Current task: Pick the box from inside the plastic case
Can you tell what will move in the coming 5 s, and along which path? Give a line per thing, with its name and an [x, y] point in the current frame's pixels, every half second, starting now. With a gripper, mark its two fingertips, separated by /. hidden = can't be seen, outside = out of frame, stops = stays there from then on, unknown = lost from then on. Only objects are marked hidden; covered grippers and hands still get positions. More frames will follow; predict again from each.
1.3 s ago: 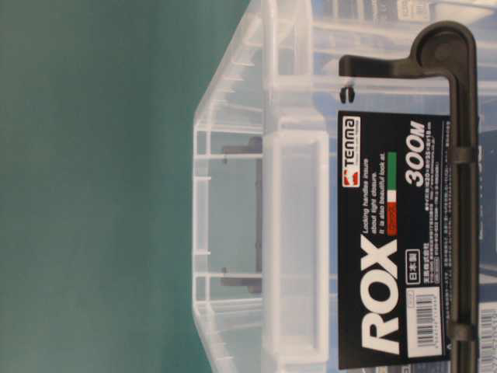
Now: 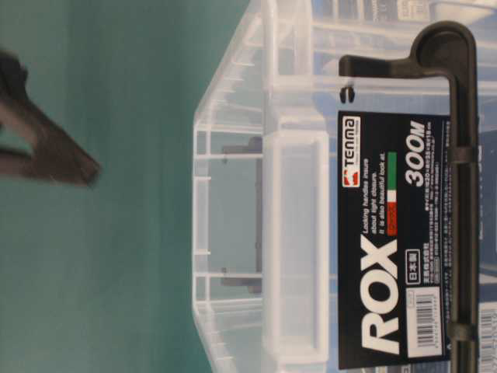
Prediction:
small box with barcode: [447, 342] [447, 342] [447, 342] [447, 342] [447, 342] [412, 320] [377, 297] [349, 280] hidden hidden hidden
black robot gripper: [96, 176]/[87, 176] [190, 241]/[160, 254] [274, 274]/[267, 287] [337, 298]/[358, 309] [381, 331]/[400, 348] [367, 312]/[385, 326] [354, 293]/[369, 305] [343, 278]/[357, 288] outside outside outside

